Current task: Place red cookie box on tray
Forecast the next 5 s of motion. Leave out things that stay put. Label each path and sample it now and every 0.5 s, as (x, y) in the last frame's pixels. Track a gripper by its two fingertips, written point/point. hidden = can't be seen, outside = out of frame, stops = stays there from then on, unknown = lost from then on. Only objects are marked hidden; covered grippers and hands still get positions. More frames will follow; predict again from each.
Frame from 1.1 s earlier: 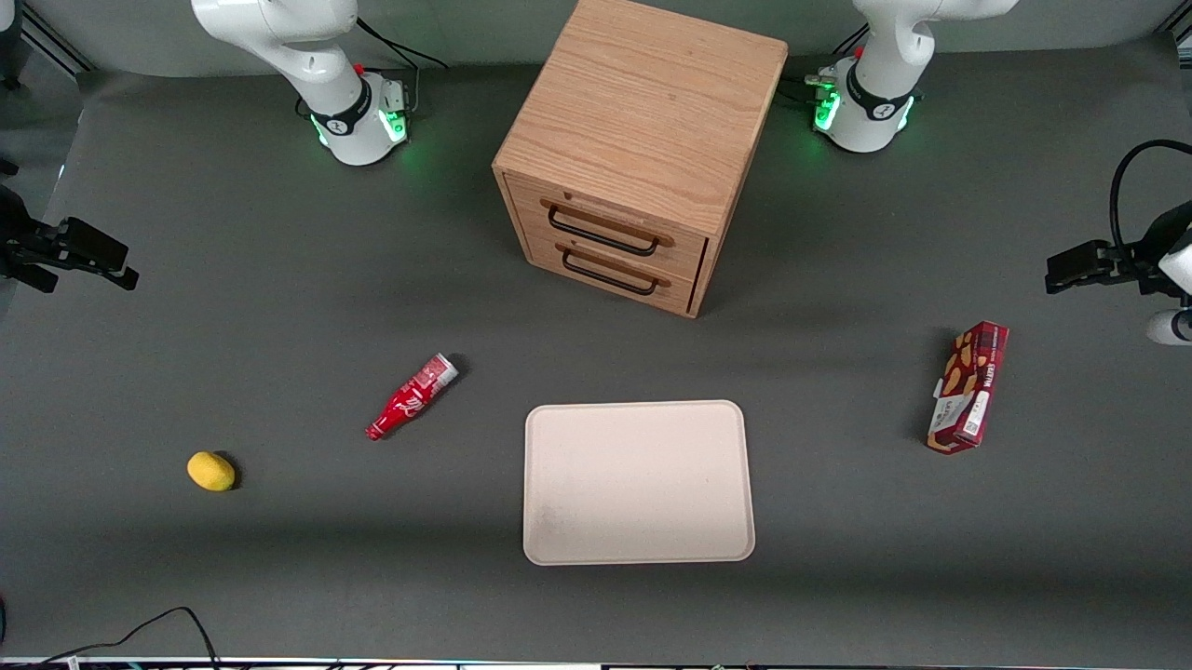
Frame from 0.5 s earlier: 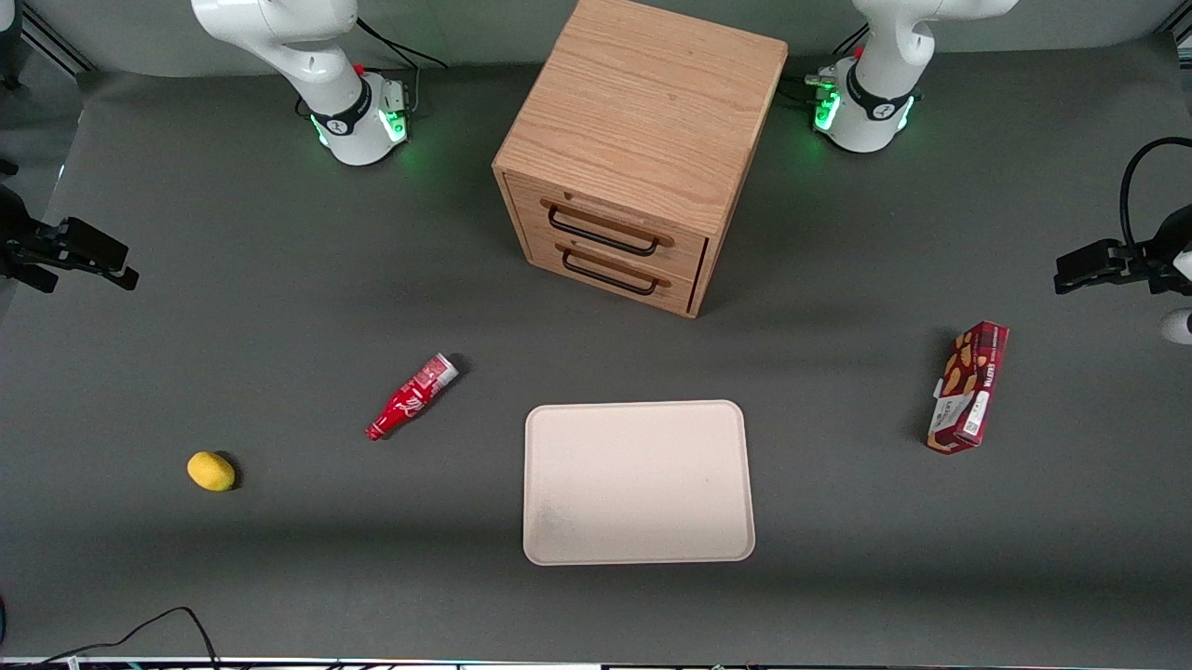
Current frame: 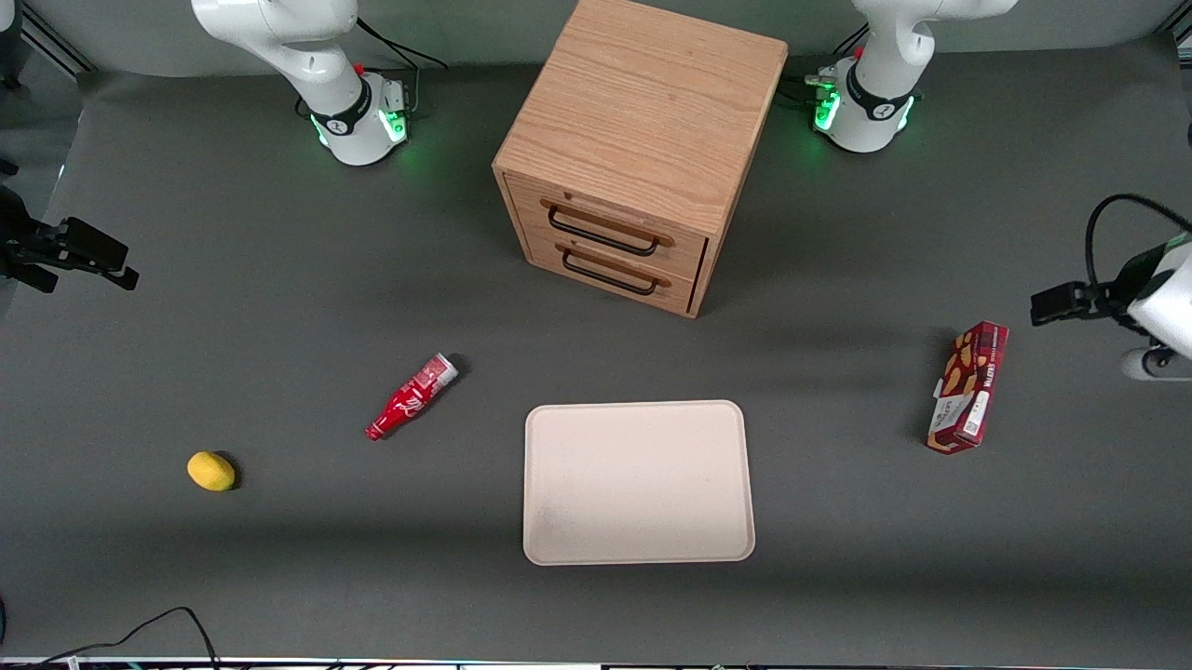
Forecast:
red cookie box: (967, 387) (967, 387) (967, 387) (967, 387) (967, 387) (967, 387) (971, 386) (989, 377) (1071, 316) (1019, 335) (903, 394)
gripper: (1035, 320)/(1114, 319) (990, 365)/(1055, 369) (958, 375)/(1015, 386) (952, 380)/(1006, 397) (944, 384)/(996, 402) (946, 387)/(991, 402) (964, 395)/(971, 397) (993, 385)/(998, 387) (1086, 316)/(1092, 318) (1076, 310)/(1082, 311) (875, 374)/(881, 375)

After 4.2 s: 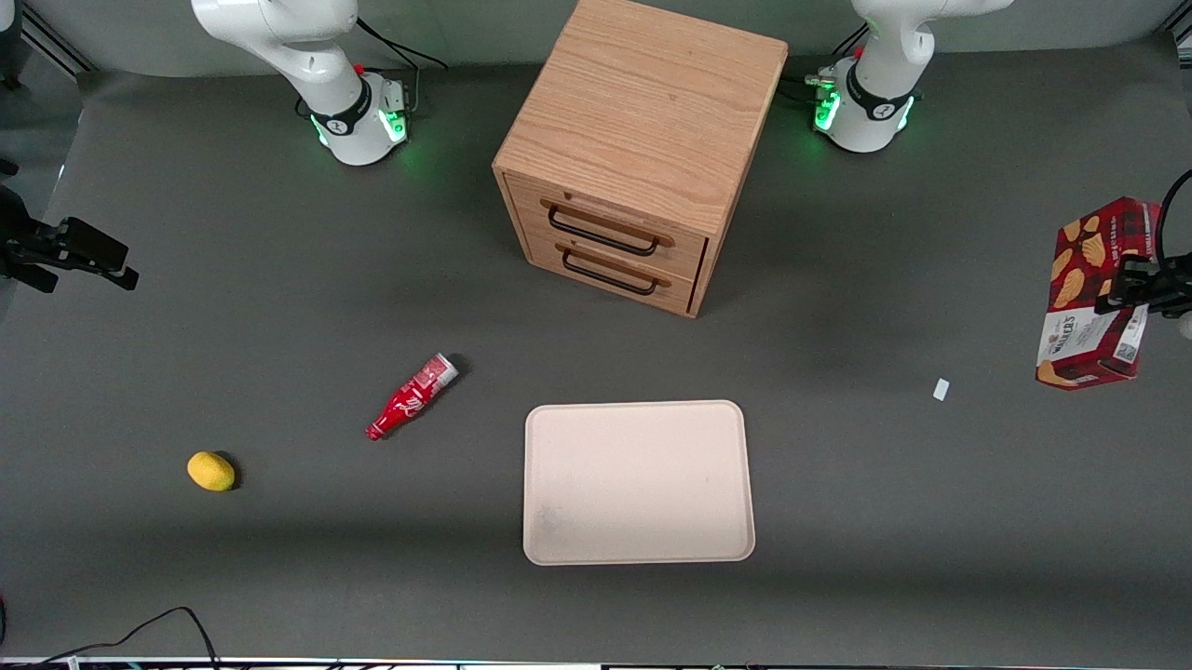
red cookie box: (1097, 294) (982, 354) (866, 413) (751, 473) (733, 486) stops
gripper: (1098, 307)/(1105, 309) (1015, 322)/(1022, 323) (819, 408)/(825, 408) (750, 487)/(756, 487) (729, 495)/(734, 495) (727, 505)/(731, 505) (707, 502)/(748, 504) (701, 500)/(757, 503) (741, 458)/(802, 464) (906, 380)/(984, 387) (1035, 262)/(1116, 263)

